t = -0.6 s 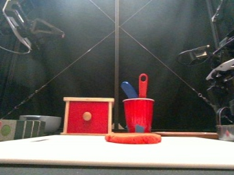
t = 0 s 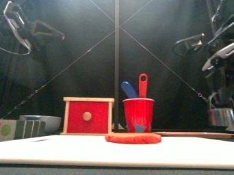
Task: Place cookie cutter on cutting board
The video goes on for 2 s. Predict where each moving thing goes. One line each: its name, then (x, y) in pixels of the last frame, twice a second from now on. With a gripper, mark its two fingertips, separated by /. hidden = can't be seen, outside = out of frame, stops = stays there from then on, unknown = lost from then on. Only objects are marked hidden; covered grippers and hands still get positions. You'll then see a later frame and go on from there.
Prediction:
metal cookie cutter with red handle: (223, 112) (204, 114) (184, 116) (182, 121) (183, 123)
left gripper: (64, 38)/(63, 37) (64, 41)/(63, 41) (63, 45)/(62, 45) stops
right gripper: (224, 106)/(219, 105) (205, 106)/(200, 106) (185, 106)/(181, 106) (183, 110)/(179, 110) (184, 112)/(180, 112)

